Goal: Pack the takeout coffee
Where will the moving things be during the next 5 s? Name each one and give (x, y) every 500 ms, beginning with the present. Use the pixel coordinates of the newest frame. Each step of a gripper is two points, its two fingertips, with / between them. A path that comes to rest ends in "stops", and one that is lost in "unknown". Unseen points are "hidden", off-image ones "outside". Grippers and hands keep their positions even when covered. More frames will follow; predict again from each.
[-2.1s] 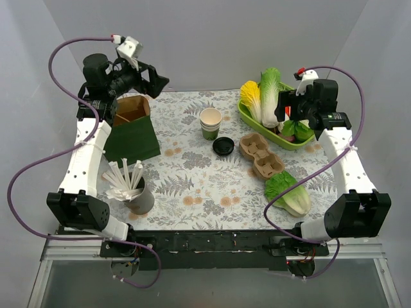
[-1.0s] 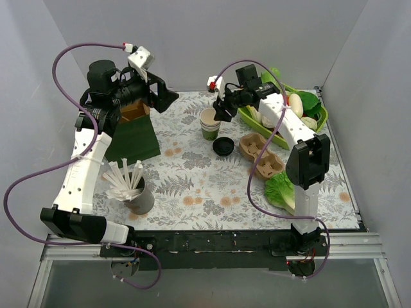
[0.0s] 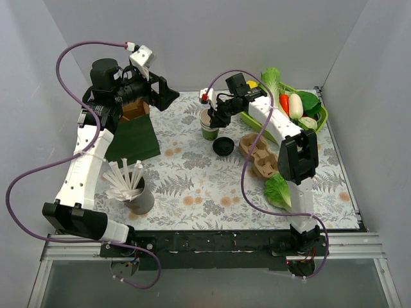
green paper cup: (211, 123) (212, 122) (213, 121) (216, 118) (217, 108) (221, 109) (224, 110) (224, 112) (225, 111) (225, 105) (224, 121)
green paper cup: (210, 126) (211, 125) (213, 124) (215, 121) (216, 111) (219, 112) (222, 113) (222, 115) (222, 118) stops
robot's left gripper: (161, 78)/(180, 93) (162, 81)/(181, 96) (165, 88)/(183, 98) (174, 92)/(192, 96) (194, 99)/(212, 103) (201, 114)/(219, 115) (202, 109)/(216, 102) (204, 116)/(217, 107) (202, 119)/(216, 110) (199, 122)/(214, 113) (193, 102)/(210, 96)
robot's right gripper: (210, 127)/(211, 123) (211, 125)/(211, 124) (210, 124)/(210, 124) (214, 117)/(214, 117) (216, 104)/(216, 104) (223, 100)/(223, 100) (222, 105)/(222, 105) (222, 106)/(222, 106) (222, 107)/(222, 107) (222, 103)/(222, 103) (226, 97)/(226, 97)

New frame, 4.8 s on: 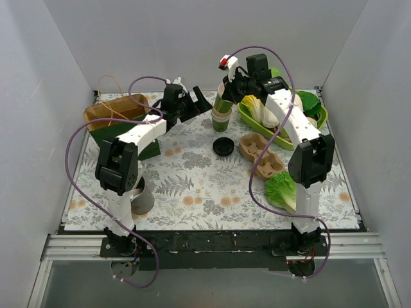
green paper cup: (225, 99) (223, 154) (223, 179) stops
robot's left gripper: (195, 114)/(211, 106) (188, 86)/(207, 86) (193, 101)/(213, 108) (194, 102)/(214, 109) (191, 102)/(210, 113) (183, 104)/(203, 114) (182, 106)/(202, 117) (182, 107)/(202, 118) (182, 109)/(202, 119) stops
robot's right gripper: (222, 97)/(222, 97) (226, 153)/(226, 153) (224, 185)/(224, 185) (227, 184)/(225, 173) (233, 145)/(232, 136) (234, 151)/(231, 141) (232, 156)/(229, 148) (232, 157)/(229, 151) (230, 153)/(229, 150) (230, 154)/(229, 151) (228, 150)/(228, 150)

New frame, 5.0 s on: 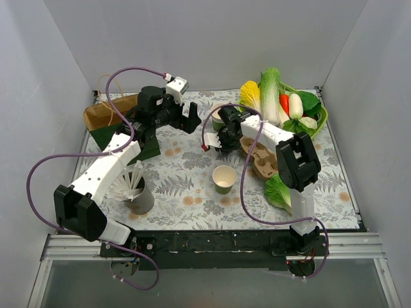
black plastic lid: (223, 146) (221, 142) (230, 136) (229, 154) (229, 168) stops
robot's left gripper: (182, 110)/(201, 121) (179, 112)/(198, 122) (183, 116)/(200, 131) (194, 128)/(207, 142) (210, 144)/(220, 159) (214, 151)/(223, 166) (211, 158)/(222, 171) (209, 160)/(221, 172) (207, 164)/(220, 175) stops
robot's right gripper: (228, 151)/(228, 151) (221, 144)/(221, 144) (233, 139)/(233, 139) (233, 148)/(233, 148) (233, 163)/(233, 163) (236, 163)/(236, 163) (236, 164)/(236, 164) (236, 163)/(236, 163) (237, 165)/(237, 165) stops

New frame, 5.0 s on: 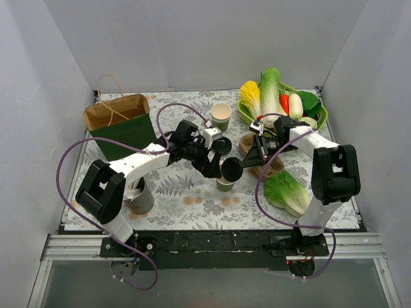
robot's left gripper: (210, 165)/(222, 176) (210, 167)/(221, 178) (211, 167)/(222, 179) (212, 167)/(222, 179) (212, 166)/(222, 179) (211, 165)/(220, 179) (209, 166)/(219, 179) (207, 161)/(219, 169) stops
robot's right gripper: (240, 165)/(240, 165) (240, 165)/(241, 165) (240, 166)/(241, 166) (240, 167)/(241, 168) (240, 166)/(240, 167) (238, 168)/(239, 169) (238, 170)/(239, 170) (239, 169)/(241, 169) (235, 175)/(238, 176) (231, 178)/(236, 179) (229, 179)/(235, 180)

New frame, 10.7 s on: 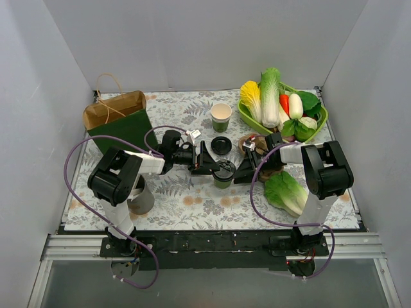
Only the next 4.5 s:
green paper cup: (223, 175) (223, 174) (222, 171) (221, 167) stops
black plastic lid: (224, 169) (223, 169) (223, 166) (221, 162) stops
robot's left gripper: (211, 173)/(219, 167) (210, 173)/(218, 166) (210, 171)/(218, 165) (211, 166)/(218, 160) (209, 162)/(218, 155) (208, 162)/(218, 155) (209, 150)/(219, 149) (207, 145)/(216, 157) (192, 112)/(208, 128) (181, 97)/(202, 113)
robot's right gripper: (233, 177)/(234, 182) (232, 176)/(234, 180) (233, 173)/(236, 178) (232, 164)/(237, 166) (231, 157)/(236, 158) (230, 158)/(235, 159) (237, 153)/(242, 148) (242, 162)/(249, 147) (231, 178)/(236, 161) (222, 180)/(230, 165)

